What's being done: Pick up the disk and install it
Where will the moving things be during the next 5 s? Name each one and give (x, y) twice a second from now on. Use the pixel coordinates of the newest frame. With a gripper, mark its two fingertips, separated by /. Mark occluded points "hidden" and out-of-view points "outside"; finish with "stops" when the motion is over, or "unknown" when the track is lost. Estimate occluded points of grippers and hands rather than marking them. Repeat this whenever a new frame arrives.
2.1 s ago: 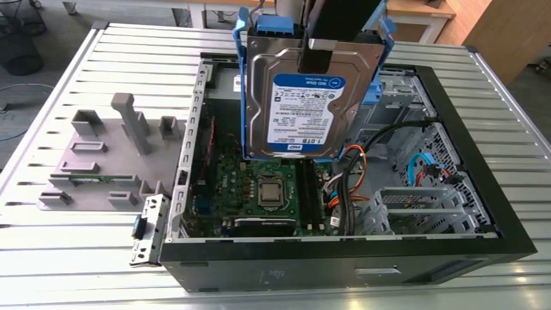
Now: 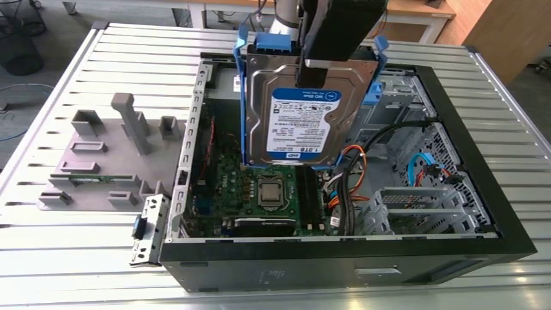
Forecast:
hard drive in blue caddy: (303, 103) (303, 107) (302, 110) (301, 114) (301, 116) (301, 118) (301, 120) (302, 123) (302, 124) (304, 124) (311, 124)
gripper: (306, 64)/(308, 84) (305, 69)/(307, 89) (304, 73)/(306, 93) (303, 76)/(306, 96) (303, 79)/(305, 99) (303, 81)/(305, 100) (304, 85)/(306, 105) (305, 88)/(307, 109) (305, 89)/(307, 109) (306, 89)/(308, 109) (312, 89)/(315, 109)

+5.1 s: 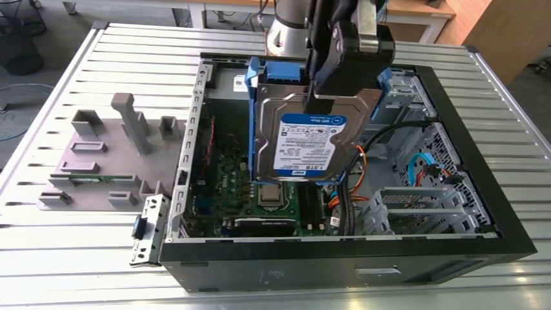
hard drive in blue caddy: (313, 124) (323, 125) (334, 125) (342, 125) (350, 125) (351, 125) (351, 126) (351, 127) (352, 130) stops
gripper: (315, 89)/(318, 109) (327, 90)/(331, 110) (337, 90)/(341, 110) (345, 90)/(349, 110) (349, 90)/(354, 110) (351, 90)/(356, 110) (351, 92)/(356, 112) (351, 93)/(356, 113) (351, 95)/(356, 115) stops

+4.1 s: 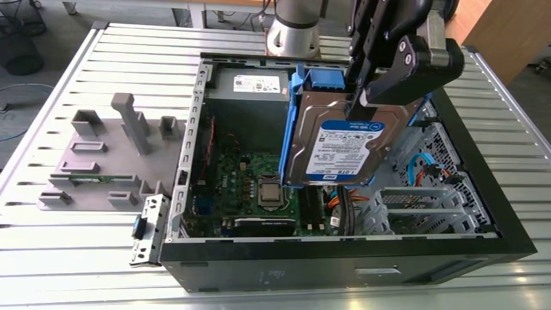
hard drive in blue caddy: (352, 130) (353, 132) (353, 134) (354, 136) (354, 138) (358, 139) (364, 140) (373, 140) (383, 141) (394, 141) (406, 142)
gripper: (351, 96)/(356, 116) (352, 97)/(357, 118) (352, 99)/(357, 120) (352, 102)/(357, 123) (353, 104)/(358, 125) (356, 105)/(362, 126) (366, 105)/(372, 126) (375, 106)/(381, 127) (386, 106)/(393, 127) (399, 107)/(406, 128) (412, 108)/(421, 128)

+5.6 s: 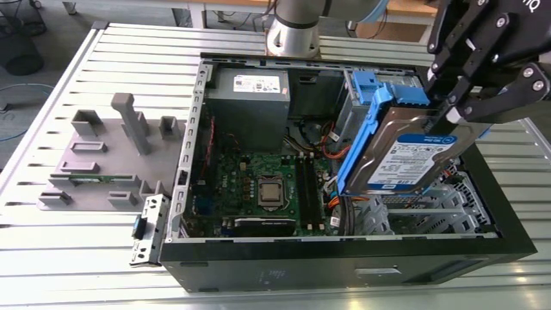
hard drive in blue caddy: (419, 142) (429, 143) (436, 144) (440, 146) (444, 148) (447, 150) (449, 151) (451, 152) (453, 153) stops
gripper: (427, 108)/(436, 129) (439, 109)/(449, 129) (445, 110)/(455, 131) (449, 113)/(460, 134) (453, 116)/(464, 136) (457, 118)/(467, 138) (457, 118)/(468, 138) (460, 119)/(470, 140) (464, 121)/(474, 141) stops

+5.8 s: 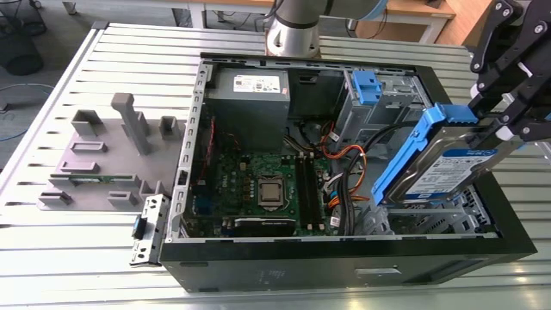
gripper: (468, 123)/(480, 143) (474, 124)/(487, 144) (477, 124)/(490, 144) (481, 125)/(493, 145) (481, 126)/(493, 145) stops

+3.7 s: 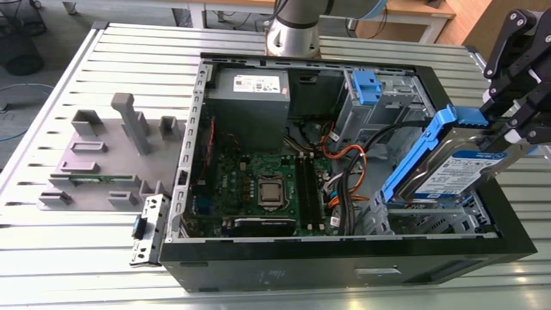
hard drive in blue caddy: (464, 156) (464, 156) (464, 156) (464, 157) (463, 158) (461, 160) (457, 163) (452, 167) (446, 172) (442, 176) (438, 179)
gripper: (478, 126)/(488, 145) (478, 126)/(488, 145) (478, 126)/(488, 145) (479, 126)/(490, 146) (478, 128)/(488, 147) (475, 131)/(485, 150) (470, 136)/(480, 155) (465, 141)/(474, 160) (460, 146)/(469, 165) (456, 151)/(464, 169) (451, 156)/(459, 174)

